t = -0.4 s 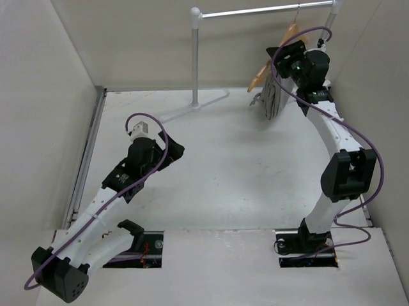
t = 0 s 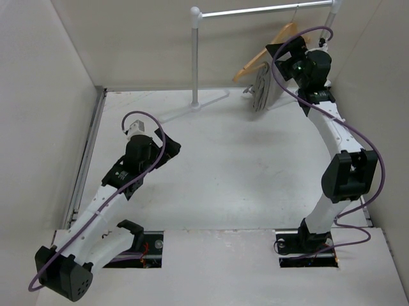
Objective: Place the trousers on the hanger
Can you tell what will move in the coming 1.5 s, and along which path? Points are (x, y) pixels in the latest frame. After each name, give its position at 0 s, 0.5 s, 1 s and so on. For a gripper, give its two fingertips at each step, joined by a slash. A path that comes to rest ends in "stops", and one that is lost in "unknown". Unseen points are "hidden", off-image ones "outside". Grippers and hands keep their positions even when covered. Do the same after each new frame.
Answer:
robot's left gripper: (161, 157)/(179, 145) (160, 152)/(178, 140) (152, 164)/(173, 152) (155, 172)/(178, 163)
robot's right gripper: (268, 46)/(276, 60) (275, 64)/(284, 78) (278, 137)/(290, 149) (282, 166)/(296, 179)

